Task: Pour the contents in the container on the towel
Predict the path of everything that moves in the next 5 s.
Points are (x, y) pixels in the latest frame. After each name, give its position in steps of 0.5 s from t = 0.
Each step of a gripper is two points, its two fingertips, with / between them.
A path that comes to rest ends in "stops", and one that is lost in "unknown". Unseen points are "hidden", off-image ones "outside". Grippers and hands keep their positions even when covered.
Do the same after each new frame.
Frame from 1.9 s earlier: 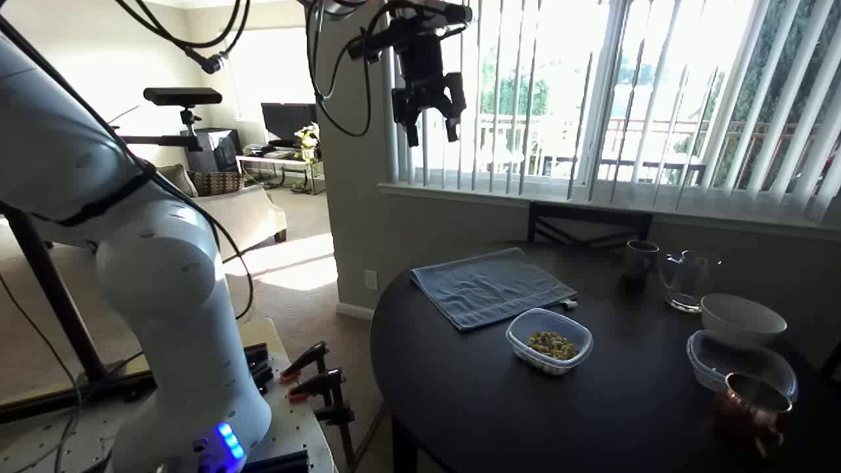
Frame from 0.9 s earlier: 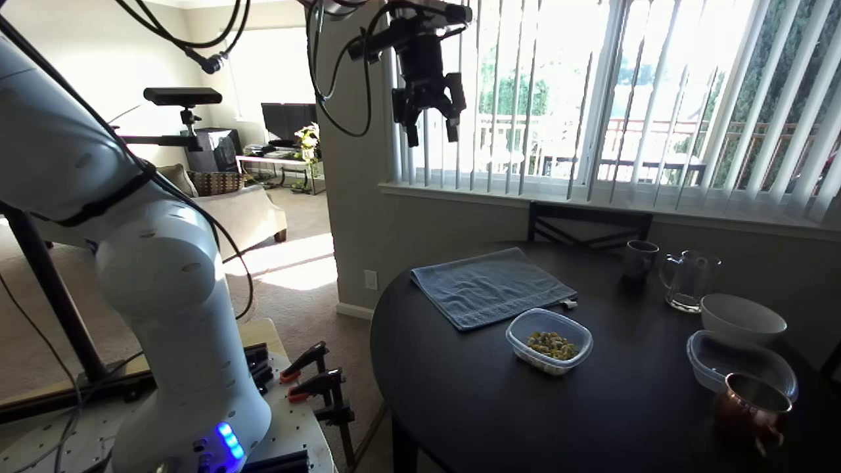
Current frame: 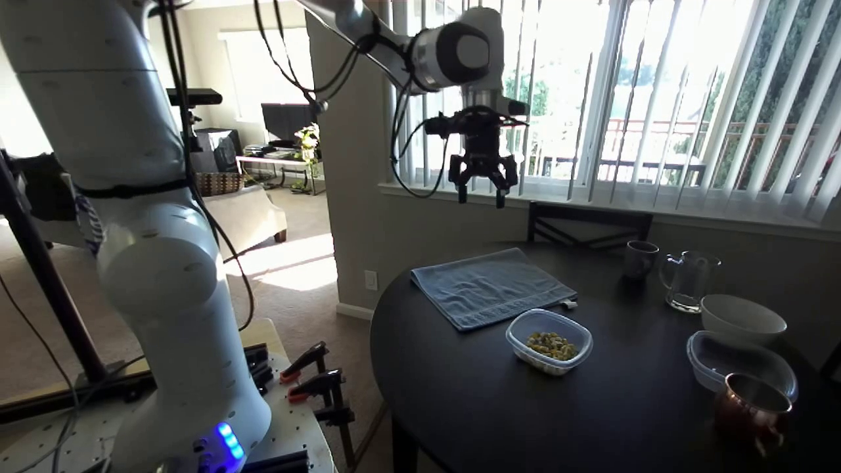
gripper: (499, 209)/(465, 204) (543, 267)/(510, 258) (574, 300)/(540, 290) (575, 297)/(541, 288) (566, 303)/(532, 292) (555, 306)/(523, 294) (583, 315)/(555, 298) (587, 320)/(559, 302) (587, 320)/(559, 302) (587, 320)/(559, 302) (598, 329)/(568, 311)

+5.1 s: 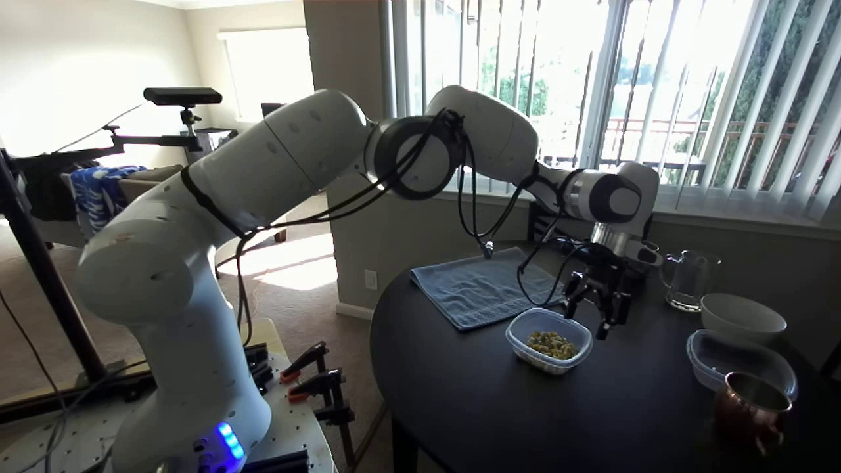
clear plastic container: (549, 342) (549, 342) (558, 344) (558, 346) (550, 340) (534, 317) (529, 291) (549, 278) (568, 265) (592, 261) (600, 264)
yellow-green food pieces: (552, 347) (552, 347) (561, 350) (561, 353) (553, 348) (536, 324) (531, 297) (551, 284) (570, 270) (594, 267) (601, 271)
gripper: (599, 340)/(569, 321) (611, 369)/(578, 348) (616, 369)/(590, 354) (604, 368)/(597, 364) (589, 359)/(585, 357) (568, 321)/(565, 319) (539, 283)/(537, 282) (539, 262)/(538, 260) (570, 256)/(568, 255) (603, 254)/(601, 253) (605, 251)/(604, 251)

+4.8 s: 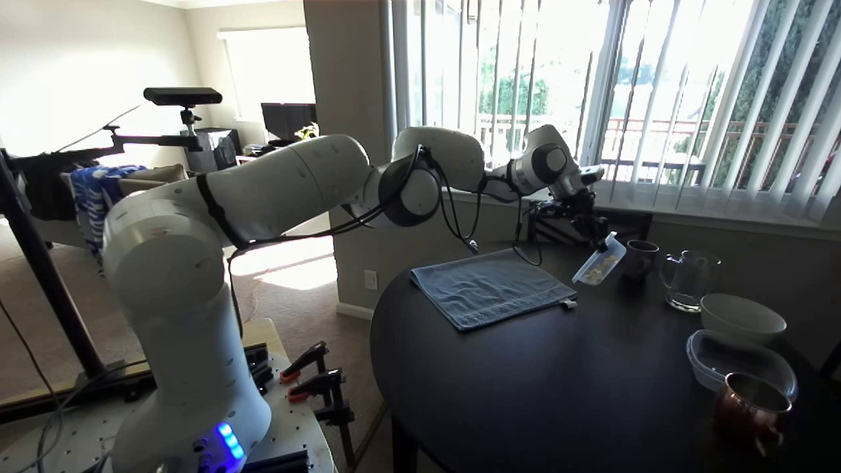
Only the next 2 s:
clear plastic container: (601, 261) (597, 268) (568, 282) (564, 276) (560, 270)
yellow-green food pieces: (602, 267) (597, 277) (560, 300) (550, 302) (540, 305)
gripper: (605, 252)/(603, 252) (603, 254)/(601, 254) (579, 260)/(577, 260) (555, 252)/(553, 253) (559, 241)/(557, 243)

